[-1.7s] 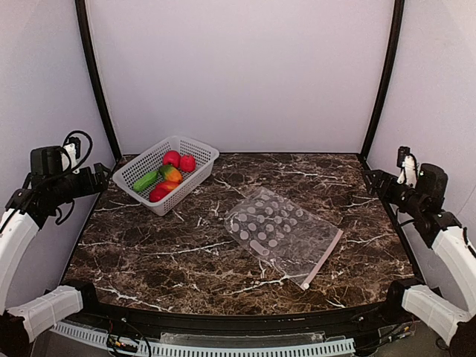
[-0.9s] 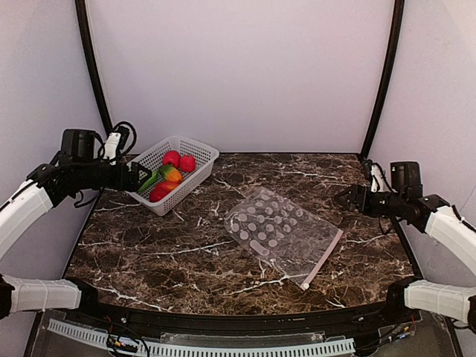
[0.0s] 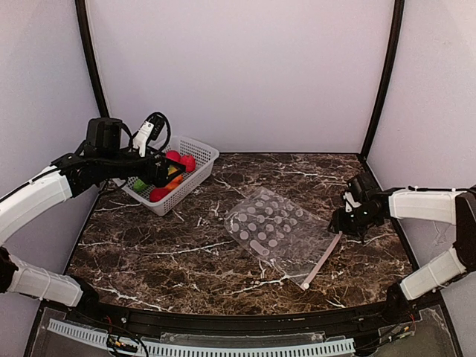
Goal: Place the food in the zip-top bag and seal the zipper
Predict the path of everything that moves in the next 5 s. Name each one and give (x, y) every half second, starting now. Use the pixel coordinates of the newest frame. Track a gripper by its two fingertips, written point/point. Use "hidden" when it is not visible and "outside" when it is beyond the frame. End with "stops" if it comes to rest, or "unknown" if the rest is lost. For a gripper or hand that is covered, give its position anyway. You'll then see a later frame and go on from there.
clear dotted zip-top bag: (283, 235) (283, 235) (283, 235) (281, 236) (269, 242) (267, 241) (279, 223) (299, 185) (293, 178) stops
robot's left gripper: (166, 157)/(185, 169) (167, 157)/(186, 169) (168, 159)/(187, 171) (168, 159)/(187, 171) (169, 160)/(188, 172) (170, 160)/(188, 172) (192, 176)/(206, 198) (239, 209)/(254, 240) (241, 201)/(265, 225) (239, 198)/(254, 213) (241, 198)/(252, 210)
robot's right gripper: (329, 228)/(343, 230) (322, 219)/(333, 220) (319, 220)/(329, 220) (315, 221)/(325, 221) (309, 238)/(317, 238) (312, 240)/(312, 240) (309, 206)/(309, 206) (305, 160)/(305, 160) (295, 140)/(295, 140) stops

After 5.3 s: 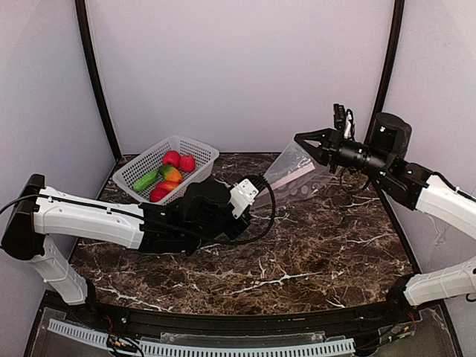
clear dotted zip-top bag: (295, 177) (298, 196) (292, 225) (287, 250) (285, 251) (281, 248) (277, 245) (273, 235) (272, 208) (270, 210) (269, 212)
robot's left gripper: (247, 199)/(250, 202) (250, 203)/(251, 204) (238, 220)/(239, 221) (231, 237)/(231, 238) (233, 238)/(233, 238) (236, 237)/(236, 238) (238, 233)/(238, 238) (209, 182)/(220, 202) (202, 186)/(210, 199) (205, 185)/(208, 192) (204, 177)/(204, 182)
robot's right gripper: (295, 138)/(295, 138) (311, 136)/(316, 145) (313, 153)/(322, 144) (308, 184)/(304, 169) (307, 188)/(301, 176) (299, 192)/(295, 184) (292, 187)/(292, 187) (299, 169)/(299, 169) (311, 158)/(311, 158) (314, 154)/(314, 154) (314, 155)/(314, 155)

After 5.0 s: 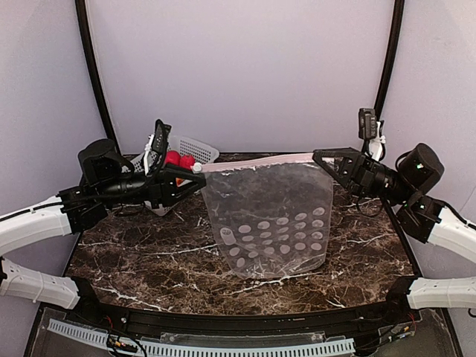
clear dotted zip-top bag: (269, 213) (267, 211) (265, 222) (260, 237) (260, 247) (260, 245) (259, 244) (260, 243) (260, 239) (254, 233) (245, 223)
robot's left gripper: (204, 177)/(204, 182) (206, 181)/(206, 183) (214, 182)/(214, 183) (224, 203)/(224, 204) (221, 216)/(221, 216) (221, 214)/(220, 214) (220, 213)/(220, 213) (220, 213)/(220, 213) (219, 208)/(219, 208) (216, 202)/(216, 203) (209, 190)/(209, 191)
robot's right gripper: (314, 155)/(314, 155) (314, 155)/(314, 155) (312, 162)/(312, 159) (304, 152)/(308, 145) (252, 190)/(255, 184) (227, 202)/(228, 196) (218, 203)/(219, 200) (217, 199)/(218, 198) (223, 196)/(223, 195) (226, 195)/(227, 194) (229, 192)/(230, 191)

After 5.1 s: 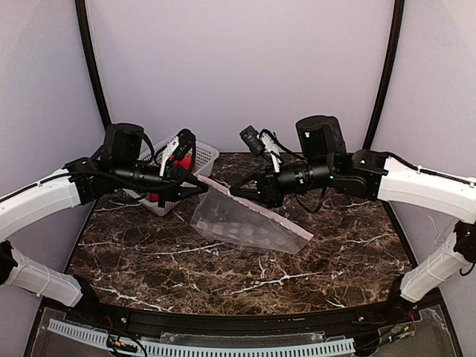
clear dotted zip-top bag: (243, 220) (230, 211) (220, 205) (212, 200) (207, 197) (214, 203) (227, 212) (226, 213) (227, 212) (240, 205) (292, 178)
robot's left gripper: (206, 187)/(206, 187) (196, 175)/(196, 175) (184, 164)/(184, 164) (174, 157)/(174, 157) (169, 154)/(169, 154) (170, 155)/(170, 155) (191, 180)/(191, 180) (191, 183)/(191, 183) (191, 182)/(192, 183) (189, 174)/(192, 185) (179, 156)/(186, 167)
robot's right gripper: (231, 192)/(232, 191) (233, 191)/(234, 190) (236, 190)/(237, 189) (240, 189)/(241, 188) (242, 190)/(243, 189) (245, 192)/(246, 190) (248, 189)/(256, 178) (239, 200)/(245, 192) (234, 202)/(237, 199) (241, 192)/(241, 192) (315, 145)/(315, 145)

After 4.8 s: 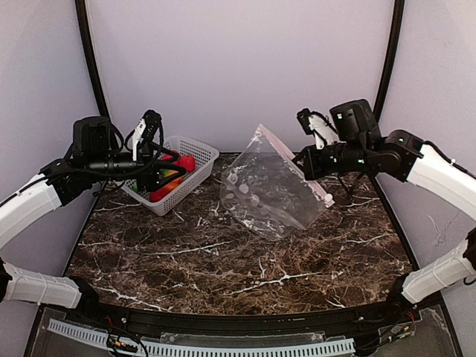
clear dotted zip-top bag: (273, 187) (318, 174) (300, 220) (284, 228) (278, 227) (274, 223) (269, 220) (263, 222) (268, 220) stops
robot's left gripper: (179, 157)/(185, 171) (180, 164)/(187, 168) (206, 199)/(215, 195) (226, 213)/(238, 205) (228, 214)/(240, 205) (232, 212)/(234, 211) (222, 219)/(222, 218) (207, 215)/(209, 215) (205, 209)/(224, 208) (159, 189)/(181, 191) (145, 181)/(164, 181)
robot's right gripper: (292, 164)/(292, 164) (310, 163)/(310, 163) (267, 204)/(267, 204) (248, 211)/(248, 211) (244, 210)/(244, 210) (245, 205)/(245, 205) (250, 191)/(250, 191) (264, 196)/(264, 196) (249, 200)/(249, 200) stops

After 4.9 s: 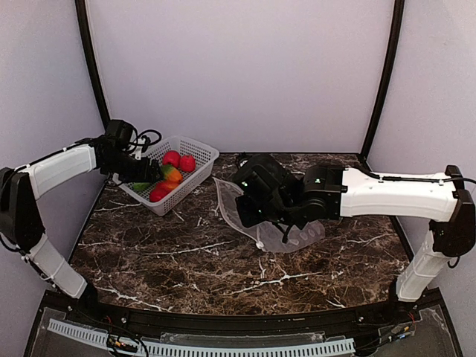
red pomegranate-like fruit: (159, 196) (159, 196) (158, 196) (156, 196) (155, 196) (150, 176) (180, 170) (195, 174) (210, 178) (215, 185) (218, 192)
robot's left gripper: (144, 178)/(163, 178) (147, 185)/(165, 184) (149, 191)/(168, 189) (152, 197)/(170, 196) (153, 197)/(169, 196) (145, 172)/(161, 172) (176, 157)/(186, 165) (198, 164)/(203, 174) (211, 161)/(218, 170) (214, 172)/(223, 182) (215, 180)/(225, 190)
robot's right gripper: (246, 202)/(246, 202) (246, 201)/(246, 201) (245, 200)/(245, 200) (245, 202)/(245, 202) (244, 202)/(244, 202) (245, 201)/(245, 201) (244, 198)/(244, 198) (238, 196)/(238, 196) (234, 196)/(234, 196) (235, 195)/(235, 195) (231, 193)/(231, 193)

